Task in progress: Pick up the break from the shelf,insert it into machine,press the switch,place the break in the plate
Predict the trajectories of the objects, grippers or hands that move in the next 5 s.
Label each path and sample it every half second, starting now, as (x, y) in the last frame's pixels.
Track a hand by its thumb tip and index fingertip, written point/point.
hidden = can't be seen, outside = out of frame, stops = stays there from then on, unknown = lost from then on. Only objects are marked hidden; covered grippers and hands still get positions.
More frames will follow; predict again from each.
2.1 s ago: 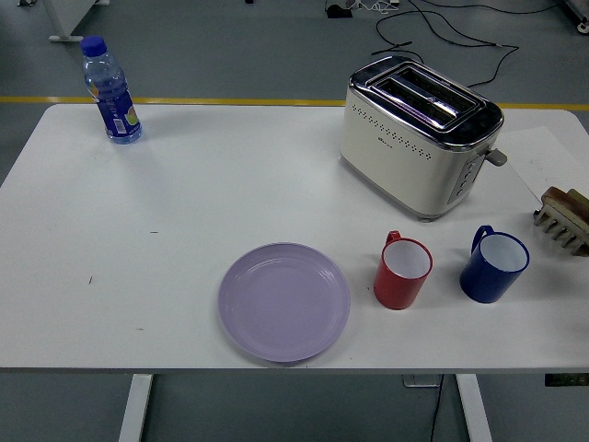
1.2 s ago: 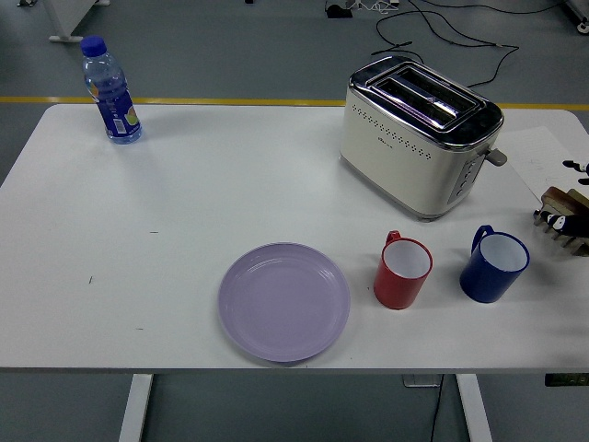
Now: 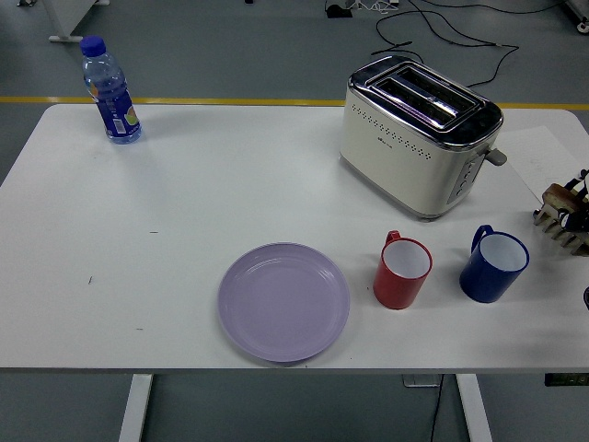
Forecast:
slice of bread: (565, 215) (567, 207) (582, 160) (560, 65) (498, 12) (442, 28) (420, 59) (421, 70) (424, 79) (423, 89) (418, 87)
five-fingered robot hand: (560, 211)/(565, 188) (570, 195)/(578, 176) (586, 148)/(587, 131) (577, 44)/(578, 35) (516, 0)/(520, 0) (450, 7)/(456, 4) (418, 33)/(426, 20) (418, 45)/(424, 29) (420, 54)/(424, 39) (418, 73)/(419, 45) (413, 91)/(418, 26)

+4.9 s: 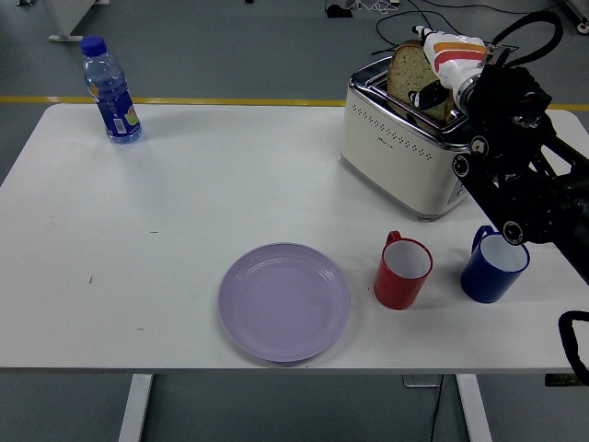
slice of bread: (420, 87) (412, 85) (412, 99) (412, 102) (412, 102) (412, 102) (412, 102) (412, 102) (411, 108) (409, 121) (409, 121)
grey toaster lever: hidden hidden hidden (495, 159) (495, 159) (495, 159) (495, 159) (495, 159) (492, 164) (486, 176) (486, 174)
five-fingered robot hand: (410, 94)/(414, 29) (424, 81)/(433, 13) (433, 69)/(451, 2) (504, 26)/(533, 0) (552, 68)/(552, 39) (546, 129)/(536, 112) (524, 158)/(515, 147) (512, 169)/(501, 159) (507, 173)/(495, 163) (502, 187)/(491, 177) (509, 186)/(499, 176)

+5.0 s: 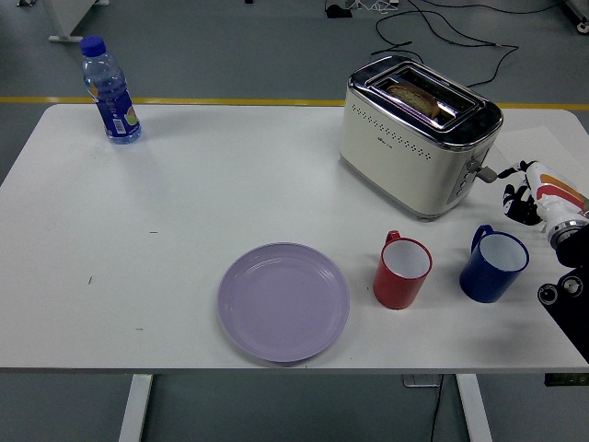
slice of bread: (409, 121) (412, 100) (412, 100) (412, 100) (412, 100) (410, 101) (412, 101) (414, 99) (414, 96) (410, 89) (403, 64)
grey toaster lever: (486, 174) (496, 157) (496, 157) (496, 157) (496, 157) hidden hidden hidden hidden hidden hidden
five-fingered robot hand: (509, 186)/(499, 176) (552, 174)/(542, 165) (514, 136)/(537, 93) (458, 87)/(495, 30) (410, 78)/(423, 29) (394, 93)/(402, 51) (408, 92)/(414, 59) (415, 90)/(424, 65) (417, 84)/(425, 63) (408, 73)/(412, 51) (401, 39)/(403, 25)

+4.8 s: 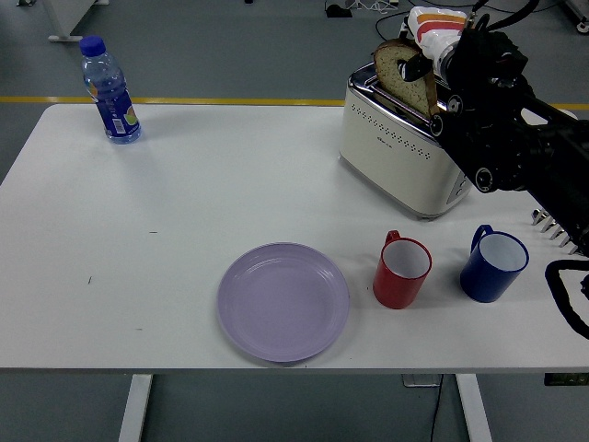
slice of bread: (405, 82) (401, 37) (417, 1) (470, 0) (445, 28) (357, 141) (287, 232) (283, 264) (276, 286) (267, 292) (275, 281)
five-fingered robot hand: (399, 63)/(401, 41) (402, 5)/(405, 0) (434, 0)/(439, 0) (497, 0)/(505, 0) (479, 0)/(486, 0) (377, 110)/(387, 81) (306, 202)/(318, 180) (299, 236)/(309, 215) (290, 259)/(300, 240) (280, 264)/(290, 244) (273, 258)/(281, 235)

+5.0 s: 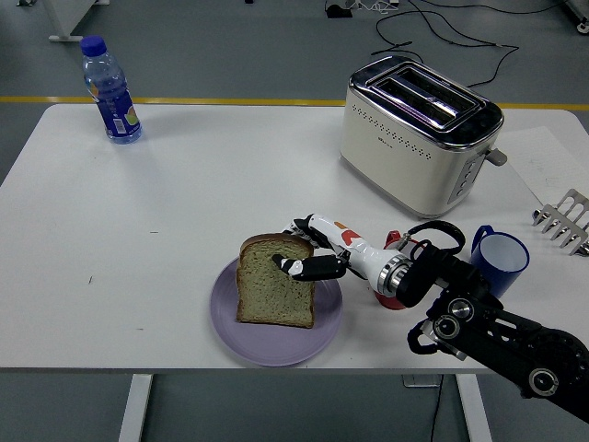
five-fingered robot hand: (273, 258)/(281, 235) (271, 247)/(271, 220) (271, 231)/(266, 200) (283, 171)/(279, 136) (400, 64)/(384, 40) (554, 0)/(516, 0) outside outside outside outside outside

